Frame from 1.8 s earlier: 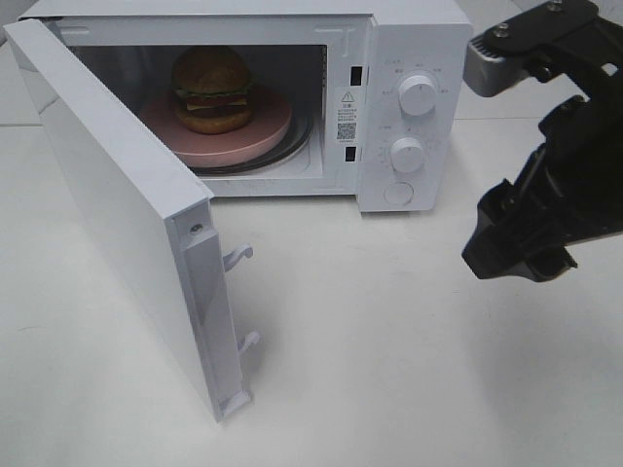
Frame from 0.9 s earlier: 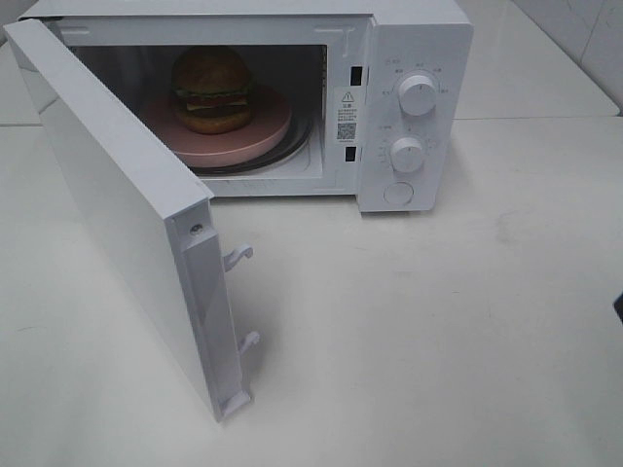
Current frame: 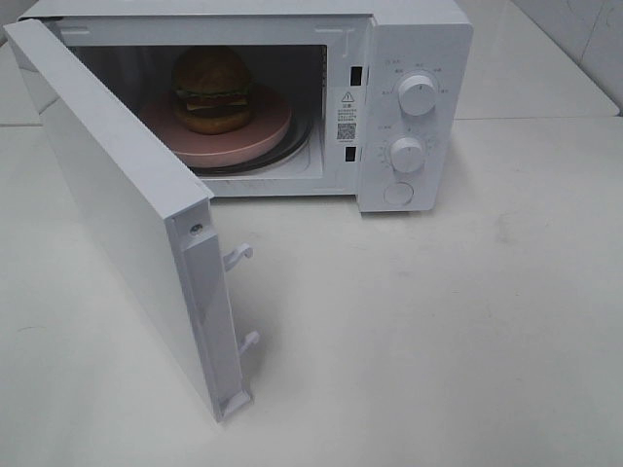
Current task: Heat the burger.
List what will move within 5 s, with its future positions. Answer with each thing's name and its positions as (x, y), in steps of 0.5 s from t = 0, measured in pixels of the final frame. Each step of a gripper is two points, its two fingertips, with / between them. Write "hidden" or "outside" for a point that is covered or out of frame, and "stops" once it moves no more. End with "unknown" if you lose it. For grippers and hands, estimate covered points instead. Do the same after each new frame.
white microwave door: (128, 206) (128, 206) (128, 206) (128, 206) (128, 206) (128, 206) (128, 206) (128, 206) (128, 206) (131, 204) (168, 166)
left gripper: outside outside outside outside outside outside outside outside outside (20, 134)/(26, 142) (100, 127)/(108, 134)

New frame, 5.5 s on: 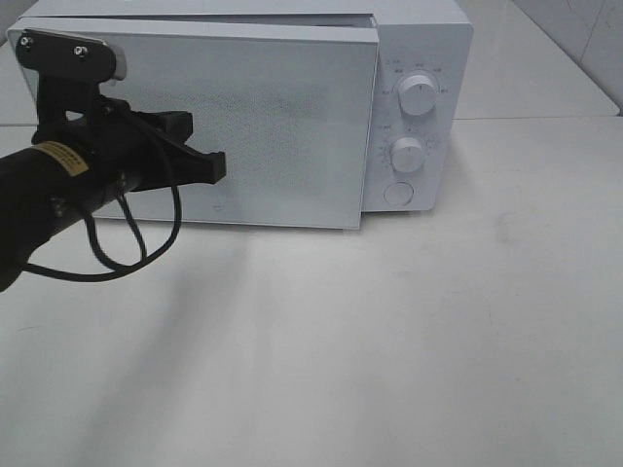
left gripper: (181, 121)/(190, 125) (233, 109)/(242, 112) (281, 100)/(290, 103) (304, 113)/(313, 116) (294, 151)/(304, 155) (322, 257)/(317, 270) (151, 255)/(142, 270) outside outside outside outside

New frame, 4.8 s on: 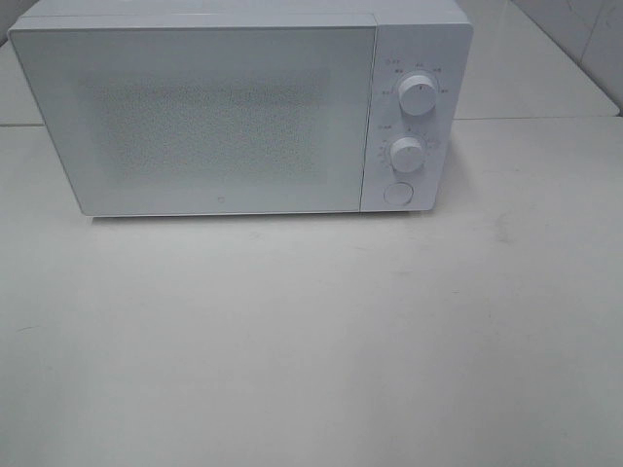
right gripper: outside outside outside outside outside outside outside outside (537, 141)/(544, 128) (506, 143)/(523, 133) (454, 147)/(487, 141)

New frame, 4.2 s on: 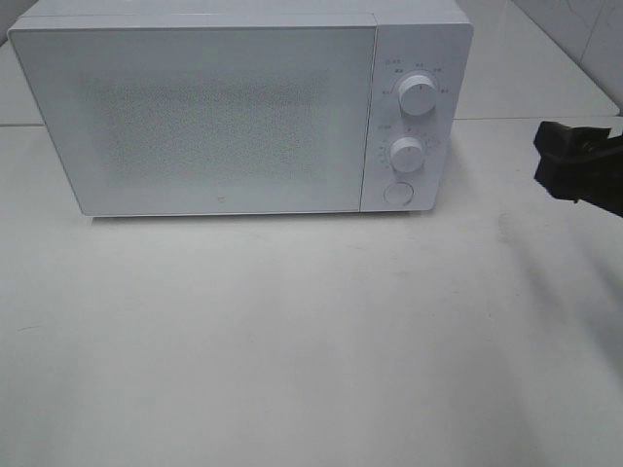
right gripper: (537, 141)/(544, 128) (485, 145)/(508, 137) (433, 149)/(473, 145) (381, 153)/(437, 153) (380, 153)/(435, 153) (376, 152)/(432, 152) (372, 151)/(429, 152) (376, 151)/(426, 152) (384, 152)/(422, 154) (389, 152)/(422, 155) (389, 152)/(422, 155)

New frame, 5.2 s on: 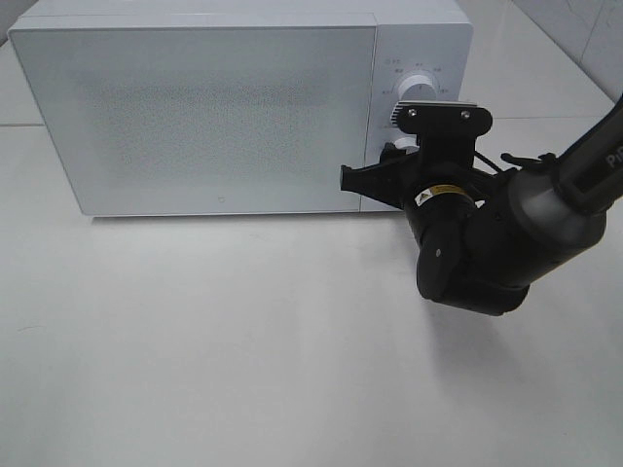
right gripper: (389, 152)/(422, 155) (390, 151)/(421, 156) (391, 149)/(421, 157) (393, 146)/(419, 160) (395, 143)/(417, 163) (397, 142)/(415, 165) (398, 141)/(413, 166) (400, 140)/(411, 168) (402, 140)/(407, 169) stops

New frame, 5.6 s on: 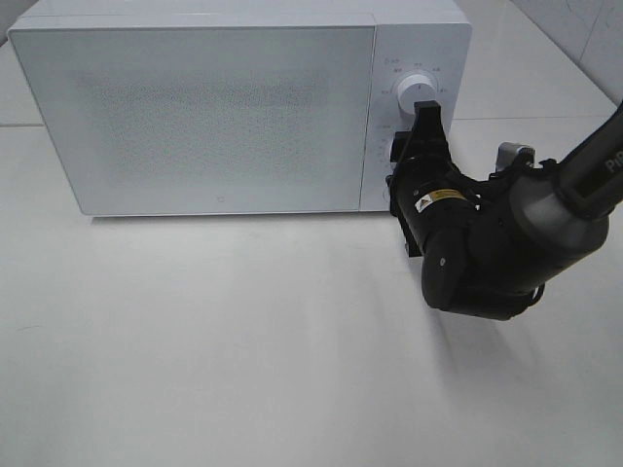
right gripper: (406, 138)/(402, 169) (407, 138)/(401, 169) (409, 138)/(399, 169) (410, 138)/(397, 169) (411, 138)/(397, 169) (410, 137)/(397, 173) (413, 129)/(401, 181) (415, 129)/(414, 191) (395, 181)/(399, 219) (361, 260)/(363, 257) (404, 311)/(397, 295)

